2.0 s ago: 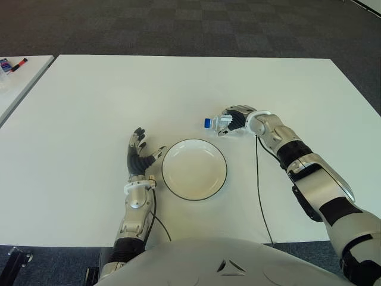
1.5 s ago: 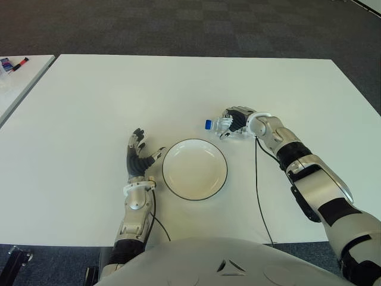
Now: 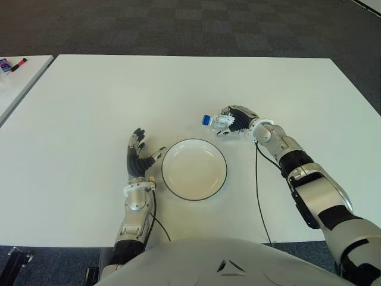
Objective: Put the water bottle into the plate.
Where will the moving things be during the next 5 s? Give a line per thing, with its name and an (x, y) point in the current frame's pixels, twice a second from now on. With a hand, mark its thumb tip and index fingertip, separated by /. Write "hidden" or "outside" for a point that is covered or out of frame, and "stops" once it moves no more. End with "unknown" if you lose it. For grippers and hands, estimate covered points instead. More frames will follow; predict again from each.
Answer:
clear water bottle with blue cap: (227, 126) (227, 112) (227, 103) (227, 103) (227, 102) (221, 108) (206, 122) (192, 137) (189, 141) (192, 144) (197, 151)
right robot hand: (217, 135)/(221, 113) (218, 126)/(222, 98) (217, 120)/(223, 89) (216, 122)/(223, 87) (215, 124)/(224, 84) (209, 130)/(218, 89) (197, 143)/(204, 105) (185, 156)/(189, 120) (182, 160)/(186, 125) (186, 163)/(189, 129) (191, 169)/(195, 137)

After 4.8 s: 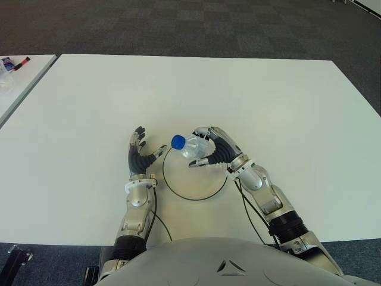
clear water bottle with blue cap: (195, 147) (201, 157) (202, 157) (204, 156) (205, 156) (203, 156) (199, 157) stops
right robot hand: (189, 166)/(193, 133) (195, 173)/(199, 142) (197, 172)/(200, 142) (198, 172)/(201, 143) (199, 172)/(202, 143) (198, 168)/(199, 138) (197, 167)/(197, 134) (197, 167)/(196, 133) (197, 166)/(196, 133) (197, 164)/(197, 131) (199, 158)/(200, 122)

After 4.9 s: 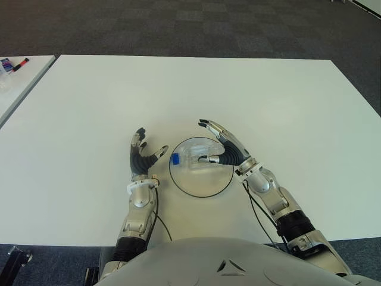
left robot hand: (167, 146)/(143, 129) (167, 146)/(142, 128) (167, 146)/(142, 128) (167, 145)/(143, 128) (167, 145)/(142, 128) (166, 144)/(140, 126) (165, 143)/(137, 124) (160, 142)/(130, 124) (159, 142)/(130, 124) stops
right robot hand: (198, 159)/(198, 124) (204, 153)/(206, 114) (208, 148)/(214, 106) (212, 145)/(220, 103) (220, 138)/(231, 108) (221, 135)/(230, 110) (219, 134)/(226, 111) (218, 135)/(224, 114) (216, 136)/(223, 116) (216, 136)/(224, 118) (218, 134)/(229, 119)

